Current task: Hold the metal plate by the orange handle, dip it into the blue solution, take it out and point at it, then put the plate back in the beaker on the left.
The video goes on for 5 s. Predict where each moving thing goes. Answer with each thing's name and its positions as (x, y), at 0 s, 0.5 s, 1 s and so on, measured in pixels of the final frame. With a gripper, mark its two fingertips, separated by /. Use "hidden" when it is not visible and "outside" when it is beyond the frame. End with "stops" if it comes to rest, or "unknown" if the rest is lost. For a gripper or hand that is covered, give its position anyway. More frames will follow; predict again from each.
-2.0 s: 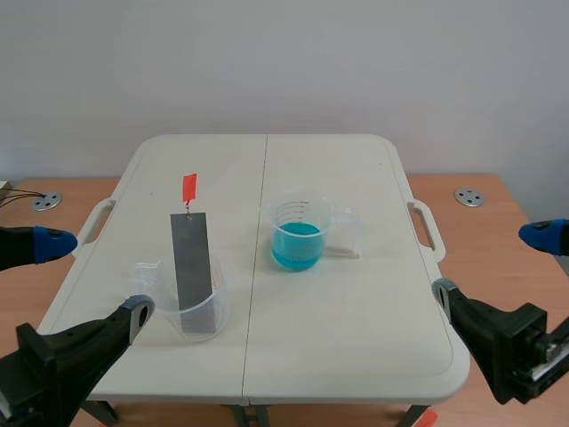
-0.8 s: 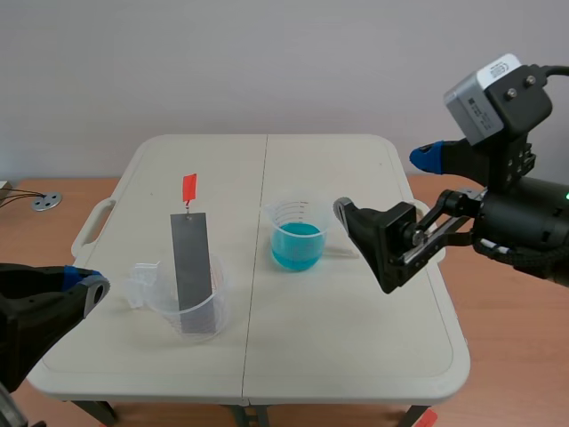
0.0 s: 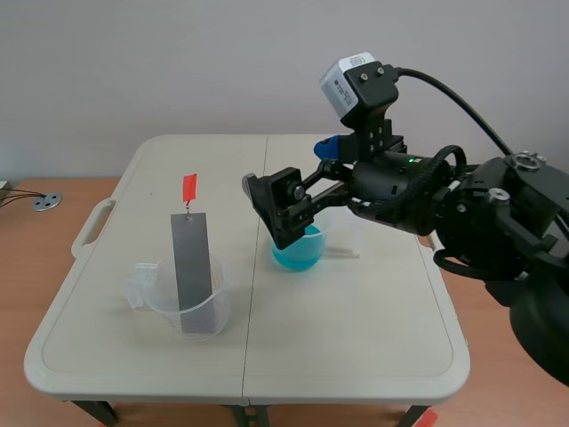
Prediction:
metal plate with orange handle: (192, 266) (192, 266) (192, 266) (192, 266) (192, 266) (191, 266) (187, 266) (183, 265) (170, 254) (165, 257) (148, 231)
robot's right gripper: (258, 181)/(323, 153) (210, 188)/(272, 174) (157, 168)/(223, 161) (149, 182)/(214, 183) (145, 179)/(200, 181) (154, 186)/(190, 188) (165, 181)/(180, 182) (168, 182)/(170, 182) (143, 177)/(144, 177) (134, 183)/(136, 183) (107, 152)/(108, 151)

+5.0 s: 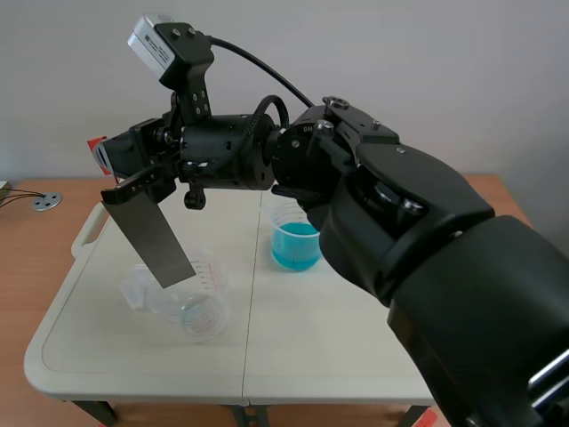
metal plate with orange handle: (148, 231) (133, 212) (142, 173) (189, 141) (241, 109) (287, 84) (307, 85) (308, 100) stops
robot's left gripper: outside outside outside outside outside (46, 250)/(46, 250) (152, 217)/(152, 218) (220, 195)/(220, 195) (248, 174)/(248, 175) (249, 171)/(249, 171) (244, 169)/(245, 169)
robot's right gripper: (107, 152)/(108, 151) (96, 122)/(98, 121) (102, 74)/(104, 73) (161, 34)/(163, 33) (242, 12)/(244, 11) outside outside outside stops

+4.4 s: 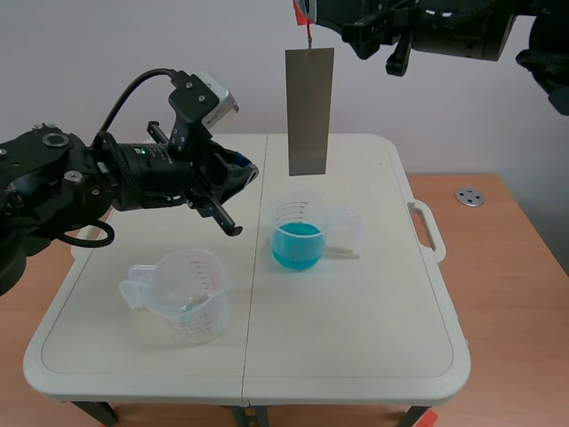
metal plate with orange handle: (309, 102) (309, 103) (309, 104) (309, 106) (309, 105) (309, 115) (309, 133) (309, 150) (309, 168) (307, 187) (298, 208)
robot's left gripper: (249, 171)/(249, 171) (249, 171)/(249, 171) (145, 146)/(145, 147) outside outside outside outside outside stops
robot's right gripper: outside outside (309, 1)/(310, 0) (309, 1)/(310, 0) (309, 1)/(310, 1) (308, 0)/(309, 0) (318, 23)/(319, 23) (311, 61)/(312, 61) (310, 81)/(311, 81) (307, 116)/(308, 115) (303, 142)/(304, 141)

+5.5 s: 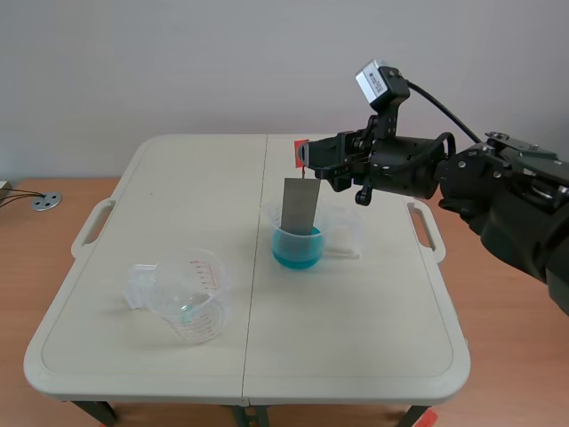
metal plate with orange handle: (299, 211) (299, 211) (299, 211) (299, 211) (299, 211) (300, 208) (305, 173) (302, 141) (299, 123) (299, 118) (300, 118)
robot's left gripper: outside outside outside outside outside outside outside outside outside (93, 199)/(93, 199) (219, 187)/(219, 188)
robot's right gripper: (307, 151)/(308, 151) (307, 151)/(308, 151) (307, 151)/(308, 151) (307, 152)/(308, 152) (307, 152)/(308, 152) (307, 142)/(309, 142) (312, 96)/(313, 96) (306, 62)/(307, 62) (308, 27)/(309, 28) stops

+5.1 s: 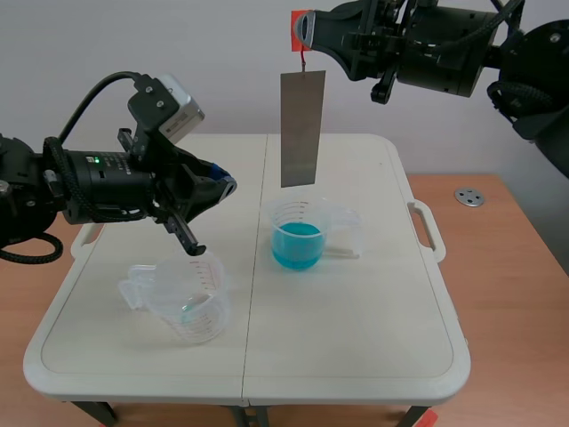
metal plate with orange handle: (300, 118) (300, 118) (300, 118) (300, 118) (298, 107) (293, 79) (255, 101) (204, 124) (163, 143) (131, 169) (138, 210)
robot's left gripper: (228, 184)/(228, 184) (239, 189)/(240, 189) (245, 186)/(245, 186) (215, 174)/(215, 174) outside outside outside outside outside stops
robot's right gripper: (307, 26)/(308, 26) (307, 26)/(308, 26) (307, 27)/(308, 27) (307, 27)/(308, 27) (307, 25)/(308, 26) outside outside (179, 13)/(181, 14) (112, 41)/(114, 41) (114, 49)/(116, 49) (129, 110)/(130, 111)

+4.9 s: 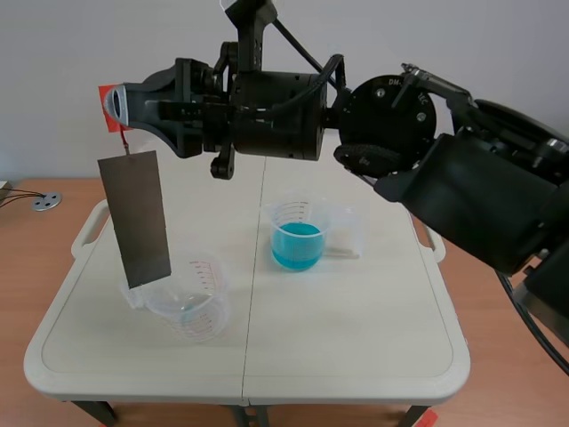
metal plate with orange handle: (137, 206) (141, 226) (143, 232) (150, 222) (161, 215) (172, 265) (182, 278) (188, 281) (189, 269) (195, 267) (195, 267)
robot's right gripper: (126, 104)/(127, 104) (130, 135)/(132, 135) (132, 139)/(134, 139) (137, 129)/(139, 129) (146, 125)/(148, 125) (157, 181)/(159, 181) (164, 226)/(166, 226) (175, 218)/(185, 215) (179, 198)/(224, 183) (172, 155)/(239, 135) (232, 177)/(291, 145)

